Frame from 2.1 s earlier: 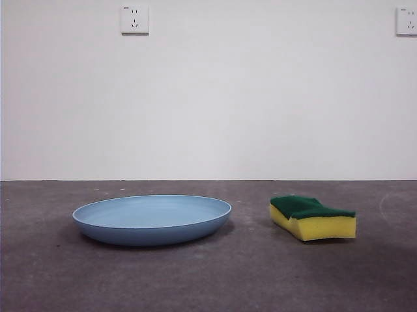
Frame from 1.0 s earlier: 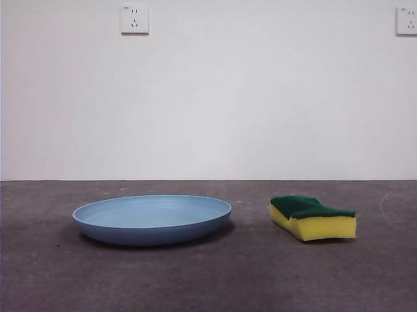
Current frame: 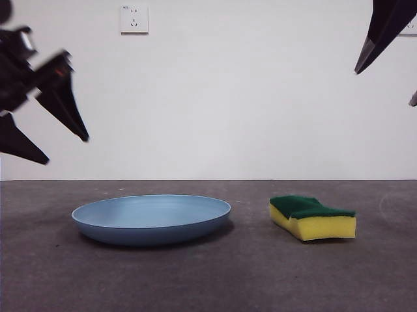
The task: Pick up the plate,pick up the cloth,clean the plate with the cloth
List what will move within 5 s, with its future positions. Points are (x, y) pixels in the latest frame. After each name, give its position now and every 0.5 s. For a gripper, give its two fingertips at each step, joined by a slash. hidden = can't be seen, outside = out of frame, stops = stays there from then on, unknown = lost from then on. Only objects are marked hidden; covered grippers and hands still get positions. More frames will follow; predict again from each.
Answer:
blue plate: (152, 220) (152, 220) (154, 212) (141, 120) (141, 101) (149, 114) (225, 96) (265, 90) (258, 92) (254, 88) (250, 78)
yellow and green sponge: (313, 218) (313, 218) (313, 218) (313, 218) (301, 178) (284, 116) (254, 75) (259, 69) (288, 77) (308, 82) (263, 62)
left gripper: (48, 162)/(87, 140) (72, 221)/(111, 212) (97, 202)/(102, 204) (88, 103)/(93, 104) (88, 83)/(93, 85) (97, 95)/(102, 97) (163, 76)/(167, 78) (194, 71)/(199, 72) (188, 75)/(193, 76) (185, 71)/(189, 72) (180, 69)/(185, 69)
right gripper: (356, 73)/(410, 105) (358, 75)/(413, 107) (354, 76)/(407, 106) (303, 161)/(344, 170) (278, 172)/(308, 171) (267, 126)/(282, 123) (238, 90)/(248, 86) (245, 86)/(255, 83) (281, 97)/(289, 94) (303, 105)/(310, 102) (255, 81)/(263, 78)

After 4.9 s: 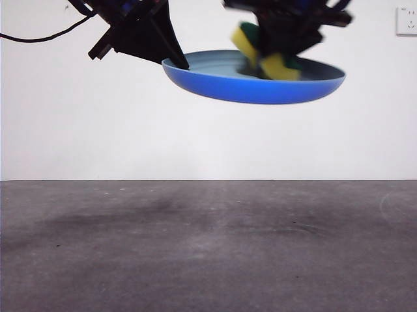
blue plate: (254, 77) (235, 83) (218, 87) (179, 132) (163, 200) (161, 215) stops
yellow and green sponge: (268, 54) (247, 93) (284, 35) (317, 0) (350, 0) (355, 0) (339, 15) (307, 166) (292, 206) (300, 209) (301, 209)
left gripper: (182, 69)/(188, 69) (170, 69)/(175, 69) (153, 84)/(158, 85) (124, 114)/(128, 115) (111, 189)/(115, 191) (101, 207)/(125, 211) (101, 154)/(137, 152) (73, 28)/(113, 25) (64, 17)/(103, 7) (59, 26)/(99, 12) (72, 18)/(91, 12)
right gripper: (259, 73)/(267, 70) (239, 112)/(248, 109) (275, 56)/(283, 53) outside outside outside (326, 37)/(335, 34) (299, 181)/(308, 179) (270, 220)/(325, 221) (261, 165)/(322, 174) (268, 72)/(297, 84)

